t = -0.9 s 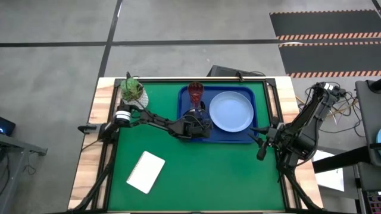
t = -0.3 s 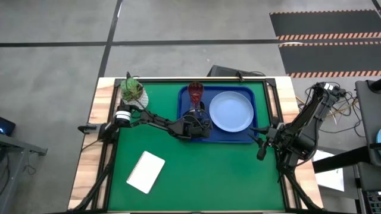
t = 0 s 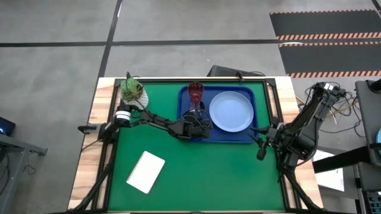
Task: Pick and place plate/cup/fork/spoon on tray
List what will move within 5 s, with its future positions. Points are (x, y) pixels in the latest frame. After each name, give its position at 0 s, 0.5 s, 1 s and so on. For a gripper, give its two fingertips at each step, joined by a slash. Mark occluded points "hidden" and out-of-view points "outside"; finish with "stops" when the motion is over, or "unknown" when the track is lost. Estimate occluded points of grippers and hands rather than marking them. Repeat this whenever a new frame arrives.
robot's left gripper: (203, 119)/(203, 119) (202, 119)/(203, 119) (201, 119)/(205, 119) (203, 117)/(208, 119) (196, 132)/(197, 138) (167, 123)/(168, 126) (156, 121)/(156, 121) stops
robot's right gripper: (247, 134)/(249, 129) (247, 134)/(249, 129) (247, 134)/(249, 130) (247, 134)/(249, 130) (242, 143)/(242, 141) (219, 154)/(219, 154) (209, 137)/(209, 137) (210, 138)/(210, 138) (220, 127)/(220, 127) (235, 123)/(235, 123) (240, 120)/(240, 120)

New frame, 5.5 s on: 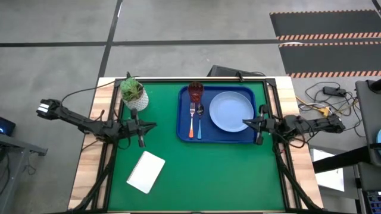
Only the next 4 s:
robot's left gripper: (156, 124)/(156, 124) (153, 116)/(154, 116) (155, 118)/(156, 118) (157, 121)/(157, 121) (157, 123)/(157, 124) stops

